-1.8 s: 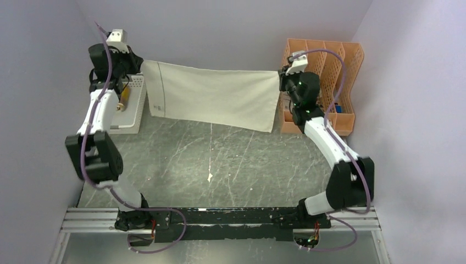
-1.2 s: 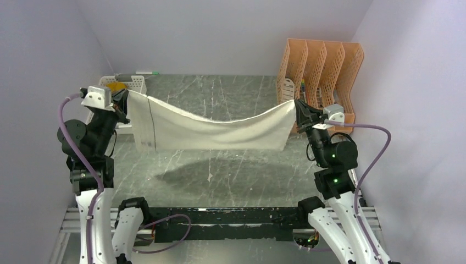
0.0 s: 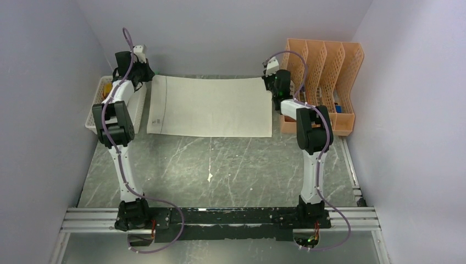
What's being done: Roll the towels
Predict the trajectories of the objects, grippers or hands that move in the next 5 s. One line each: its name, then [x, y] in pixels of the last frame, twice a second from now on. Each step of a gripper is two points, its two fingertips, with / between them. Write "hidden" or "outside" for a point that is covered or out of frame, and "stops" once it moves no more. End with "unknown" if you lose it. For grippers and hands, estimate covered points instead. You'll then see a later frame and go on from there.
cream towel: [210, 106] [210, 114] [210, 120] [210, 122] [209, 122] [209, 122] [209, 122] [209, 122] [209, 122] [208, 122] [213, 122]
robot's left gripper: [154, 73]/[154, 73] [158, 96]/[159, 96] [154, 103]/[154, 103] [147, 111]/[148, 111] [147, 116]/[148, 116] [132, 104]/[151, 103] [147, 106]/[161, 105] [152, 113]/[163, 110] [143, 115]/[156, 111] [147, 118]/[154, 116] [159, 115]/[159, 115]
robot's right gripper: [267, 75]/[267, 75] [268, 87]/[268, 87] [270, 106]/[270, 106] [273, 120]/[273, 120] [273, 123]/[274, 123] [270, 127]/[284, 123] [252, 105]/[264, 103] [257, 121]/[266, 122] [256, 121]/[266, 123] [256, 114]/[266, 115] [257, 111]/[267, 112]

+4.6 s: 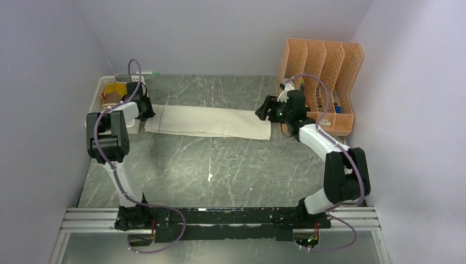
cream towel: [208, 122] [215, 122] [205, 121] [195, 120] [206, 122] [217, 123] [225, 123] stops
robot's left gripper: [149, 117]/[152, 116] [167, 115]/[167, 115] [150, 111]/[151, 111] [134, 105]/[135, 105] [170, 101]/[170, 101] [223, 108]/[224, 108] [247, 114]/[247, 114] [252, 115]/[253, 115] [244, 110]/[256, 105] [191, 105]/[204, 101] [190, 123]/[203, 120]
robot's right gripper: [257, 112]/[267, 113] [256, 111]/[267, 112] [256, 110]/[266, 111] [255, 110]/[264, 112] [253, 112]/[263, 113] [255, 110]/[265, 112] [260, 108]/[271, 109] [260, 111]/[272, 113] [263, 110]/[276, 113] [253, 111]/[257, 111] [249, 118]/[251, 118]

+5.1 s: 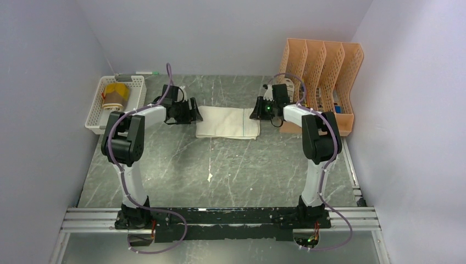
cream towel: [228, 123] [228, 123] [227, 127] [233, 131] [228, 139] [215, 148] [208, 150] [205, 148] [202, 146] stops
robot's left gripper: [190, 122]/[202, 119] [195, 114]/[203, 112] [199, 127]/[199, 127] [211, 149]/[212, 148] [197, 157]/[197, 157] [177, 175]/[180, 163] [171, 158]/[184, 141] [167, 136]/[183, 127] [174, 133]/[189, 127] [178, 138]/[189, 133] [182, 129]/[191, 125]
robot's right gripper: [250, 117]/[253, 118] [249, 116]/[256, 116] [249, 129]/[256, 130] [250, 118]/[260, 119] [252, 120]/[263, 120] [231, 140]/[242, 136] [231, 140]/[241, 140] [225, 136]/[232, 137] [211, 122]/[216, 122] [218, 113]/[224, 113] [218, 127]/[224, 127]

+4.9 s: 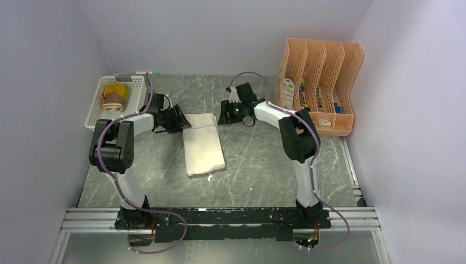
cream towel: [203, 144] [203, 144] [203, 144] [208, 135] [214, 125] [213, 124] [213, 124] [211, 126] [210, 128] [208, 129] [207, 131]
robot's left gripper: [182, 130]/[190, 125] [185, 127]/[192, 124] [190, 125]/[191, 124] [200, 112]/[200, 112] [191, 99]/[203, 94] [170, 99]/[183, 93] [172, 123]/[184, 117] [172, 132]/[184, 126] [171, 137]/[183, 132] [173, 142]/[184, 137] [179, 148]/[191, 143]
robot's right gripper: [219, 124]/[225, 123] [210, 126]/[216, 125] [214, 125]/[214, 125] [222, 111]/[222, 111] [230, 116]/[245, 110] [223, 140]/[224, 120] [215, 154]/[212, 144] [211, 145]/[211, 145] [199, 147]/[199, 146] [202, 145]/[202, 145] [202, 145]/[204, 144]

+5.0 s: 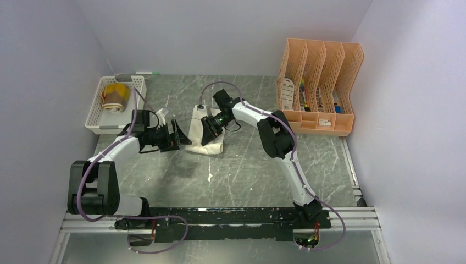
robot's right gripper: [202, 145]/[204, 144] [198, 145]/[204, 142] [201, 134]/[210, 126] [219, 123]/[233, 108] [208, 152]/[213, 131] [209, 124]/[216, 110] [215, 151]/[220, 139] [217, 151]/[221, 144] [217, 146]/[217, 146] [215, 139]/[215, 139] [216, 142]/[217, 141]

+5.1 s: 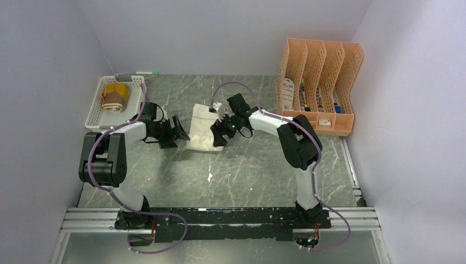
robot's left gripper: [176, 146]/[189, 139] [177, 145]/[190, 138] [179, 145]/[191, 138] [180, 145]/[192, 137] [181, 144]/[193, 137] [182, 144]/[194, 137] [177, 141]/[190, 136] [185, 128]/[185, 128] [192, 134]/[192, 134] [194, 139]/[194, 139] [194, 139]/[194, 139]
robot's right gripper: [214, 145]/[221, 135] [211, 138]/[218, 120] [206, 157]/[207, 139] [204, 156]/[204, 138] [201, 154]/[203, 137] [205, 153]/[208, 136] [203, 141]/[208, 125] [203, 152]/[205, 141] stops

